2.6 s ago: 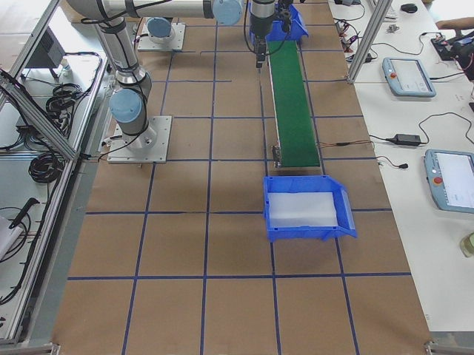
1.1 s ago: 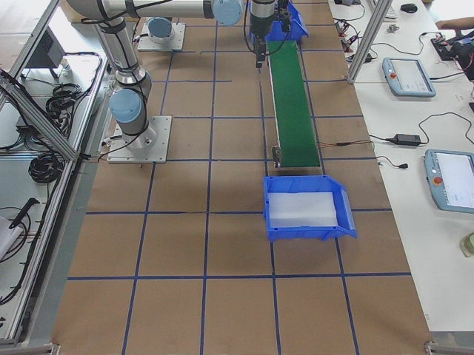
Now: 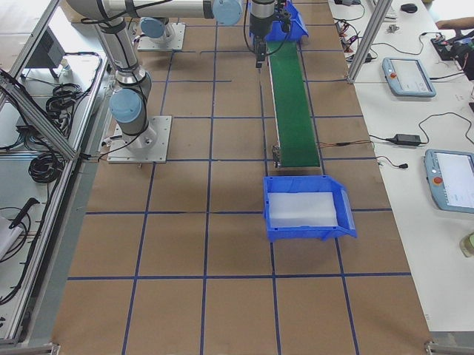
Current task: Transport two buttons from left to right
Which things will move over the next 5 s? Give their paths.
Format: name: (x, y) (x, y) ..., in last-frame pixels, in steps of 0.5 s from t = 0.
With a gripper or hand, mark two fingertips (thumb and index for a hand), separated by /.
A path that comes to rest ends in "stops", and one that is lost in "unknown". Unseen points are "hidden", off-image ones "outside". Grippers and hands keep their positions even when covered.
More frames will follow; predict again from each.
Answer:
red push button: hidden (289, 34) (289, 40) (290, 46) (290, 50) (290, 52) (290, 54) (291, 55) (291, 57) (292, 59) (292, 61)

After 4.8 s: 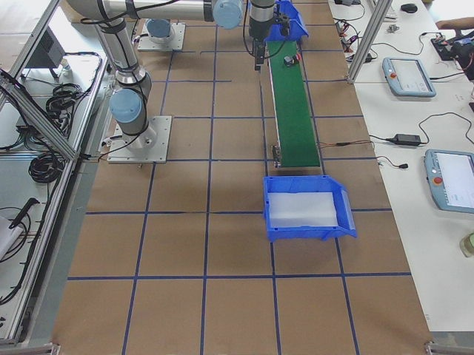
red push button: (292, 60) (292, 63) (293, 65) (293, 67) (293, 69) (294, 71) (294, 73) (295, 75) (295, 77) (296, 79) (296, 81)
left gripper: (258, 70)/(258, 67) (258, 71)/(258, 67) (258, 72)/(258, 68) (259, 73)/(259, 70) (260, 74)/(260, 71) (263, 75)/(263, 72) (264, 76)/(264, 72) (264, 77)/(264, 73) (270, 82)/(270, 78) (280, 89)/(280, 84) (289, 95)/(289, 89)

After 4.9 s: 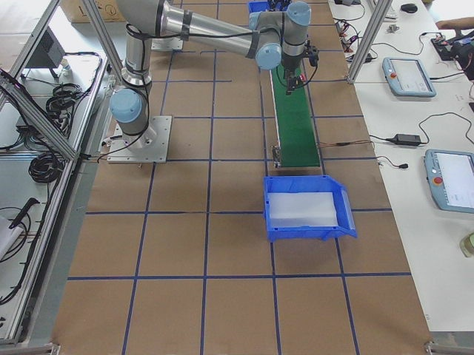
red push button: (296, 81) (297, 83) (297, 85) (297, 86) (298, 89) (298, 91) (298, 93) (301, 105) (305, 123) (306, 142) (304, 165)
yellow push button: hidden hidden hidden (272, 10) (279, 21) hidden hidden hidden hidden (286, 49) (286, 51)
left gripper: (289, 95)/(289, 89) (291, 94)/(291, 89) (293, 94)/(293, 89) (295, 94)/(295, 88) (296, 96)/(296, 89) (297, 96)/(297, 90) (298, 97)/(298, 91) (300, 109)/(300, 103) (303, 128)/(302, 122) (305, 147)/(304, 141) (304, 169)/(301, 162)
right gripper: (273, 10)/(273, 7) (273, 11)/(273, 7) (274, 11)/(274, 7) (275, 11)/(275, 7) (282, 22)/(282, 18) (286, 32)/(286, 28) (288, 41)/(288, 37) (288, 40)/(287, 35) (286, 33)/(285, 28) (285, 25)/(284, 20) (286, 13)/(285, 8)

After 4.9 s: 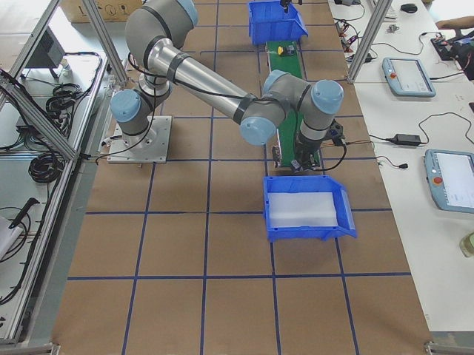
red push button: (303, 163) (310, 180) (316, 197) (319, 206) stops
yellow push button: (286, 51) (286, 53) (286, 54) (287, 56) (287, 58) (288, 60) (288, 62) (288, 63) hidden hidden hidden
left gripper: (303, 167)/(301, 160) (310, 184)/(308, 178) (318, 201)/(314, 195) (321, 210)/(318, 204) (321, 212)/(318, 206) (323, 215)/(318, 207) (325, 218)/(318, 207) (331, 215)/(324, 203) (340, 182)/(336, 172) (345, 140)/(345, 132) (336, 117)/(338, 110)

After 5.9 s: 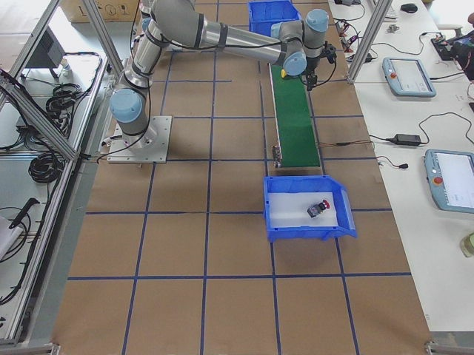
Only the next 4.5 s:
yellow push button: (290, 73) (290, 75) (290, 77) (291, 80) (291, 82) (292, 85) (295, 98) (299, 111) (295, 132) (290, 150)
left gripper: (309, 90)/(310, 84) (303, 87)/(304, 80) (297, 83)/(298, 76) (295, 83)/(295, 76) (296, 85)/(296, 79) (297, 89)/(297, 83) (301, 102)/(301, 96) (305, 114)/(305, 108) (302, 136)/(302, 130) (298, 155)/(298, 148)
human hand: (470, 22)/(467, 19) (471, 24)/(468, 21) (471, 26)/(469, 23) (465, 27)/(462, 24) (453, 27)/(448, 23) (441, 26)/(436, 23) (450, 20)/(444, 18) (459, 13)/(453, 13) outside outside

